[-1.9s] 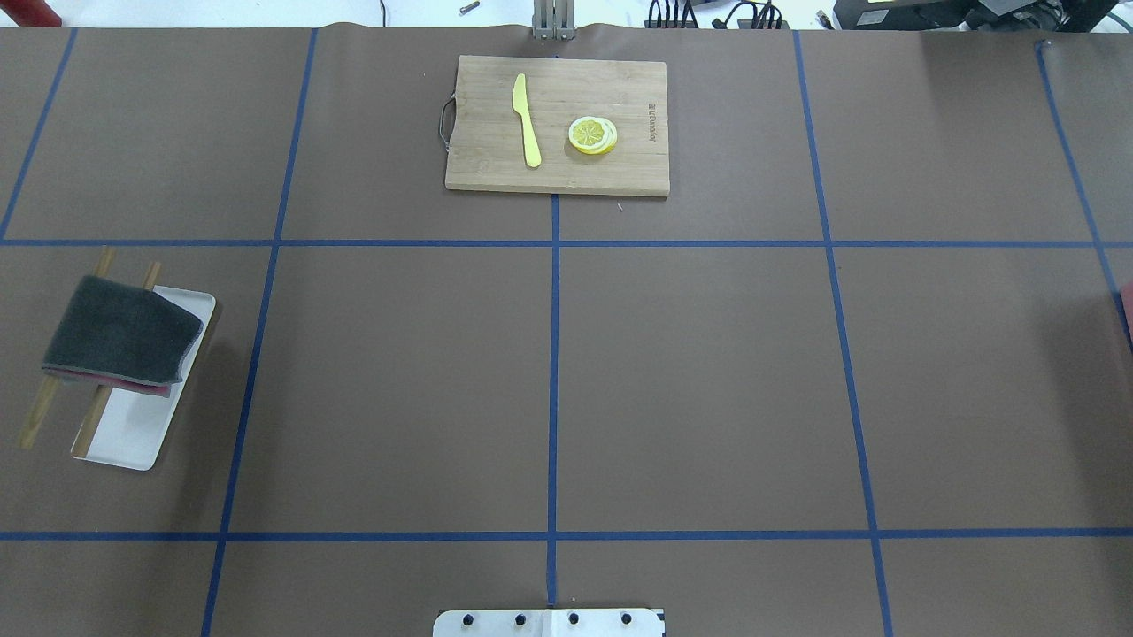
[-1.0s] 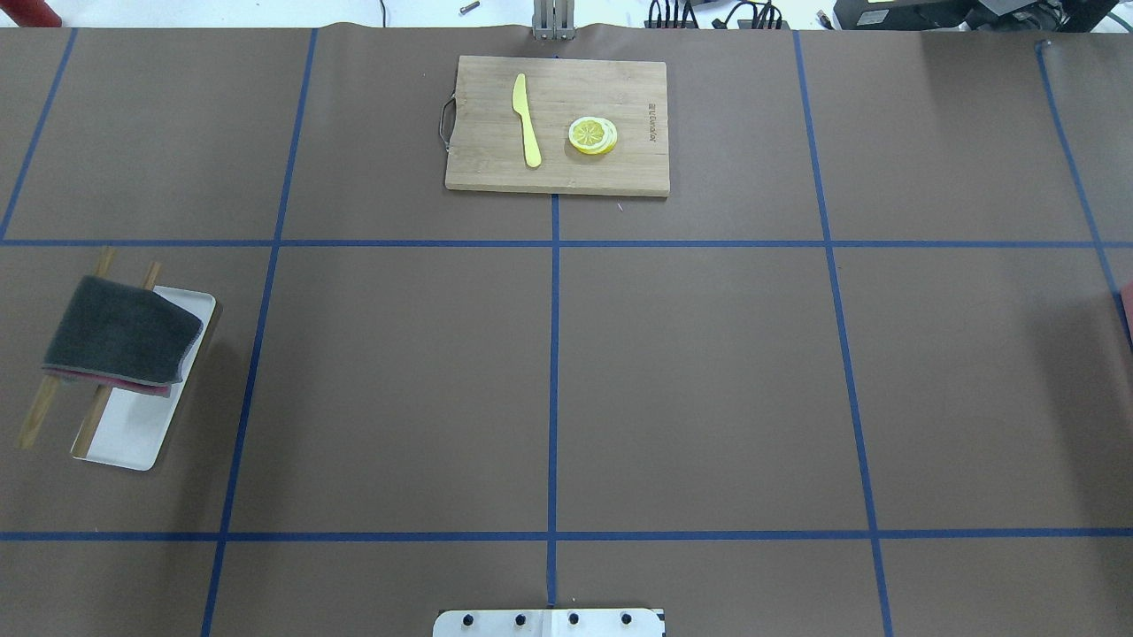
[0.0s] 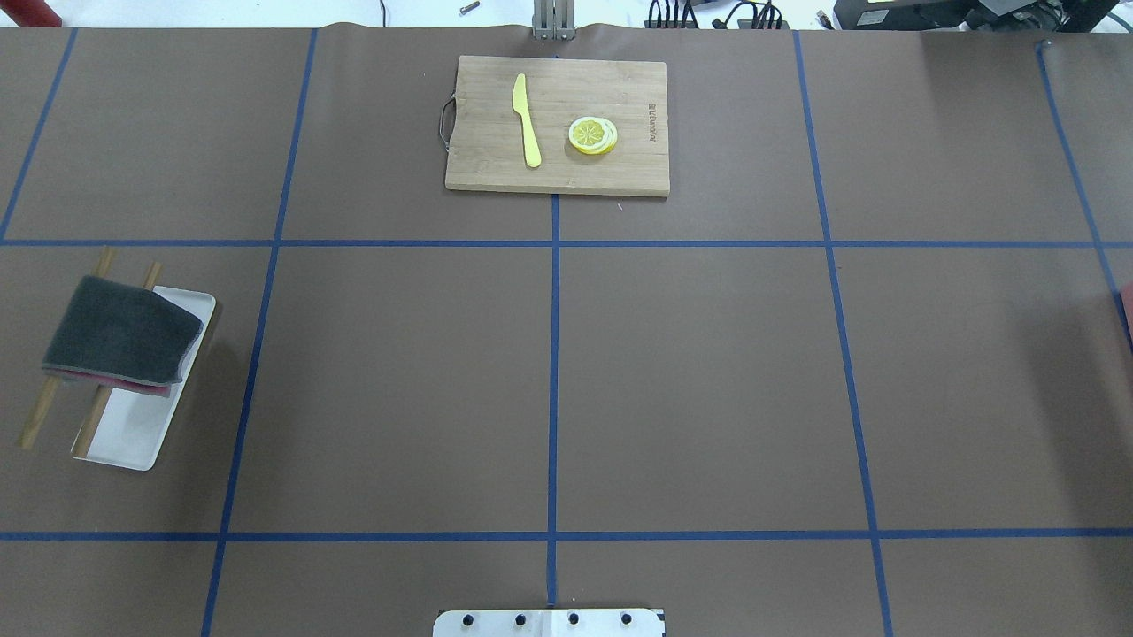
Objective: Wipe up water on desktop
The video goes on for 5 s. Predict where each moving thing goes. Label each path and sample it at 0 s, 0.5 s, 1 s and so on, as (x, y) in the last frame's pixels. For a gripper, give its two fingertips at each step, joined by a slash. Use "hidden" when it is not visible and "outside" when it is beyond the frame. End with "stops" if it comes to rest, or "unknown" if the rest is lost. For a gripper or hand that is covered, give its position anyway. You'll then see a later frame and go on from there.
grey and pink cloth: (120, 334) (120, 334) (120, 334) (120, 334) (120, 334) (121, 335) (122, 336) (122, 334) (119, 310) (182, 248) (246, 186)
robot's left gripper: outside outside outside (10, 277)/(64, 286) (54, 294)/(94, 302) (76, 299)/(89, 302) (81, 302)/(91, 304) (84, 303)/(85, 303) (74, 274)/(75, 275) (107, 195)/(109, 194) (201, 138)/(202, 137)
robot's right gripper: outside outside outside outside outside outside outside outside outside outside (1024, 210)/(1079, 177)

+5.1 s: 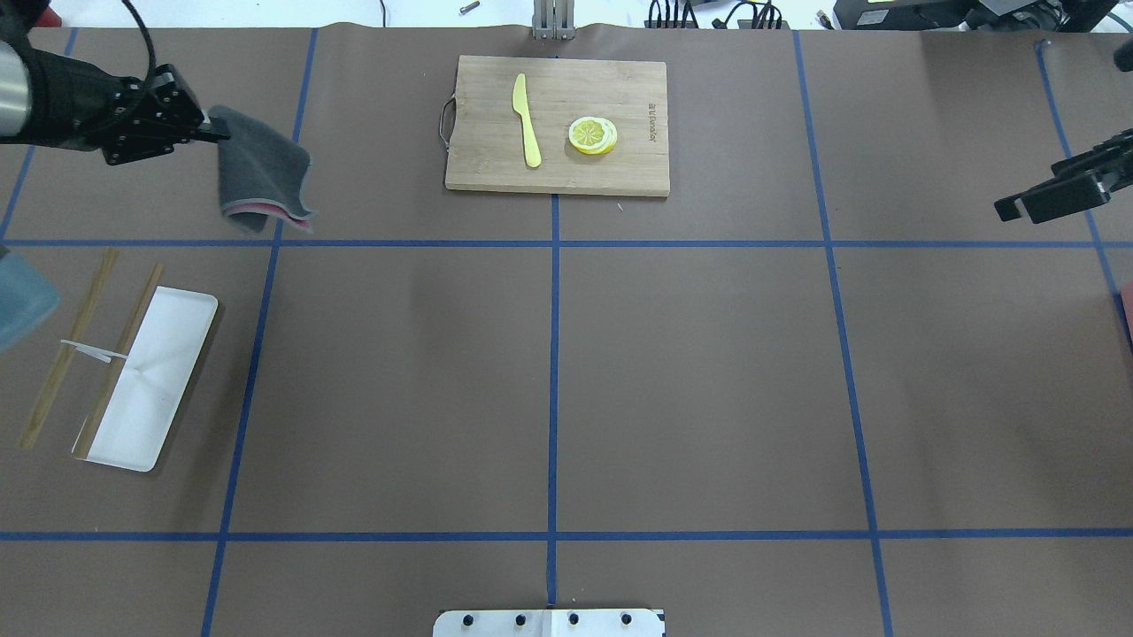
grey and pink cloth: (260, 172) (411, 173) (512, 191) (570, 197) (591, 222) (612, 247) (618, 251) (626, 244) (638, 236) (650, 228) (690, 204)
robot's left gripper: (234, 133)/(235, 132) (392, 136)/(393, 135) (495, 152)/(497, 150) (544, 145)/(545, 142) (580, 175)/(581, 173) (596, 202)/(597, 199) (596, 205)/(597, 202) (594, 205)/(596, 203) (545, 226)/(560, 204) (451, 258)/(508, 209) (339, 247)/(410, 237)
robot's right gripper: (993, 211)/(1045, 175) (877, 217)/(922, 171) (740, 236)/(787, 185) (658, 282)/(706, 228) (621, 309)/(668, 256) (622, 305)/(661, 260) (636, 282)/(649, 269) (645, 273)/(647, 272) (653, 255)/(654, 253) (669, 217)/(670, 215) (705, 188)/(707, 187)

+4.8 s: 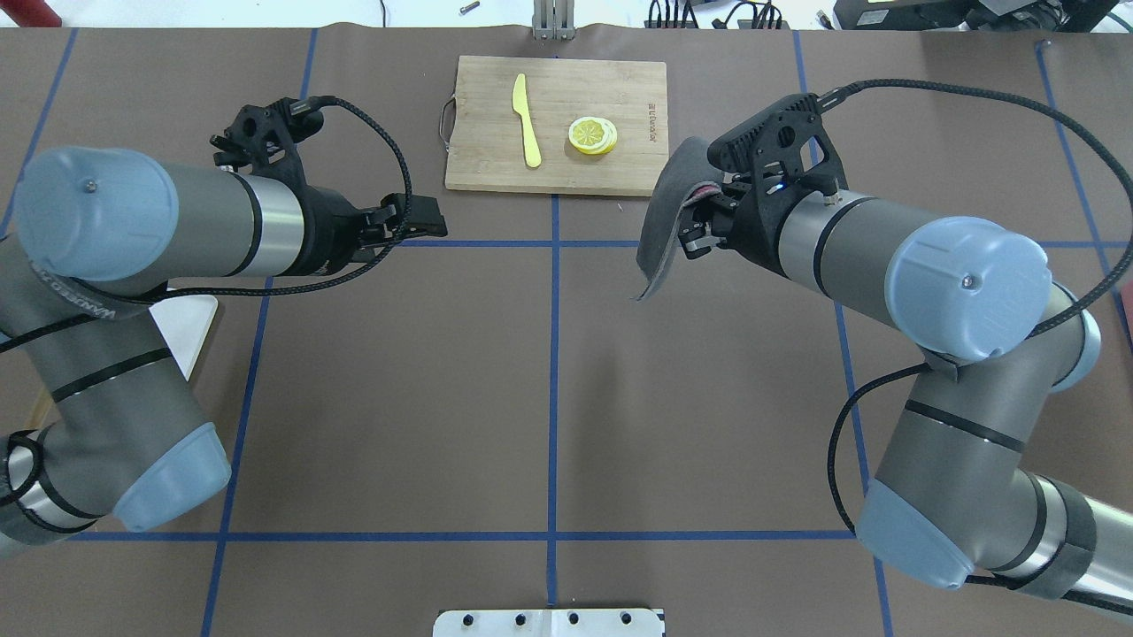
grey and pink cloth: (674, 209) (726, 194) (790, 184) (845, 189) (900, 208) (978, 268) (1003, 311) (946, 321) (833, 329) (745, 335) (880, 345)
robot's left gripper: (378, 251)/(443, 227) (241, 224)/(321, 238) (36, 174)/(122, 201) outside outside outside outside outside stops
robot's right gripper: (690, 194)/(692, 192) (748, 178)/(750, 177) (813, 167)/(815, 166) (871, 171)/(873, 170) (935, 199)/(937, 199) (1018, 269)/(1020, 269) (1047, 292)/(1049, 291) (906, 292)/(908, 291) (735, 316)/(737, 316) (742, 328)/(744, 328) (929, 351)/(931, 350)

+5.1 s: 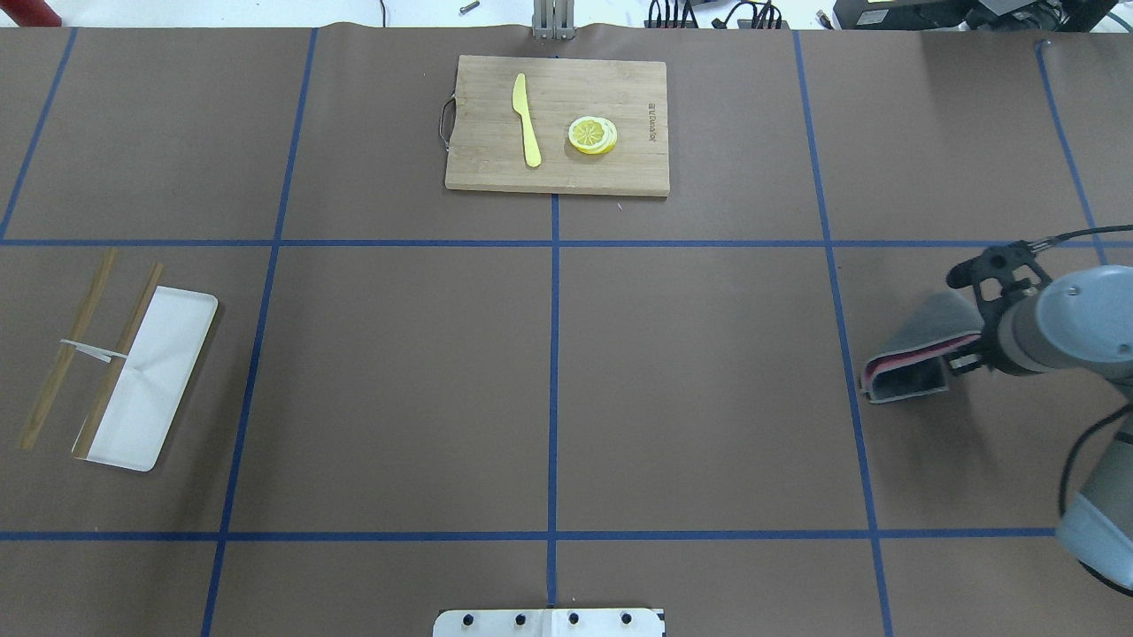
grey and pink cloth: (922, 350) (1025, 360) (978, 364) (797, 388) (733, 411) (832, 415) (958, 417) (1019, 416) (988, 421) (867, 445) (725, 471)
robot's right gripper: (979, 356)/(982, 355) (1110, 366)/(1112, 366) (993, 345)/(995, 345) (783, 374)/(785, 374) (718, 409)/(720, 409) (842, 430)/(844, 430) (1016, 434)/(1018, 433) (1110, 432)/(1113, 431) (1015, 412)/(1017, 412) (858, 432)/(860, 432) (686, 453)/(688, 453)

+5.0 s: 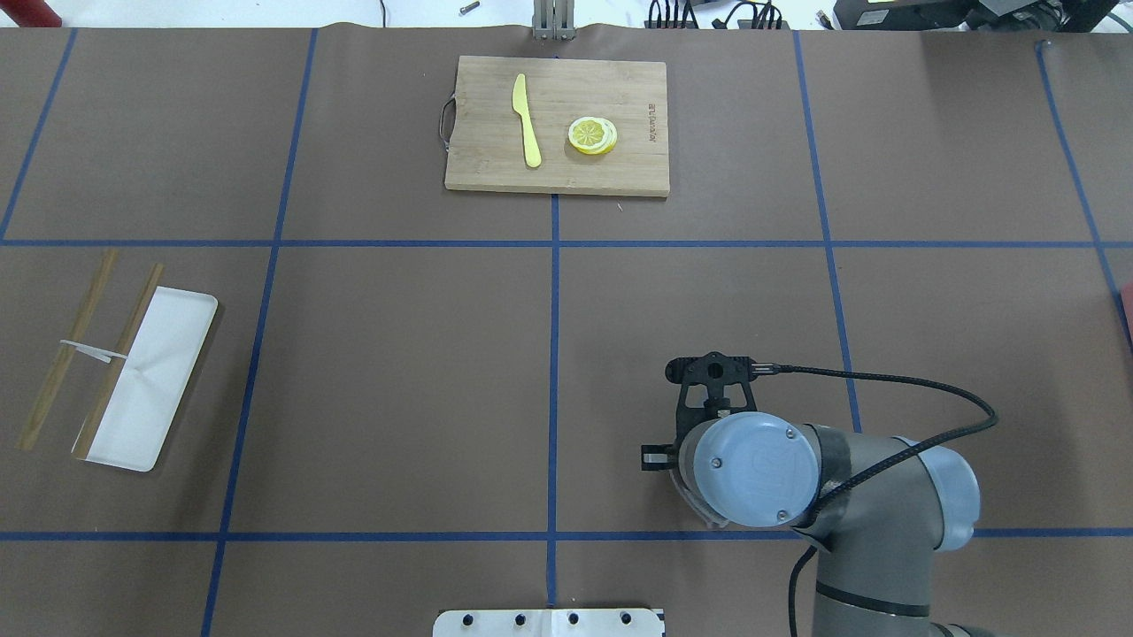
grey and pink cloth: (722, 474) (770, 404) (817, 333) (1000, 288) hidden hidden hidden hidden hidden hidden hidden
robot's right gripper: (691, 453)/(693, 453) (673, 410)/(676, 411) (803, 333)/(806, 332) (1039, 291)/(1041, 290) outside outside outside outside outside outside outside

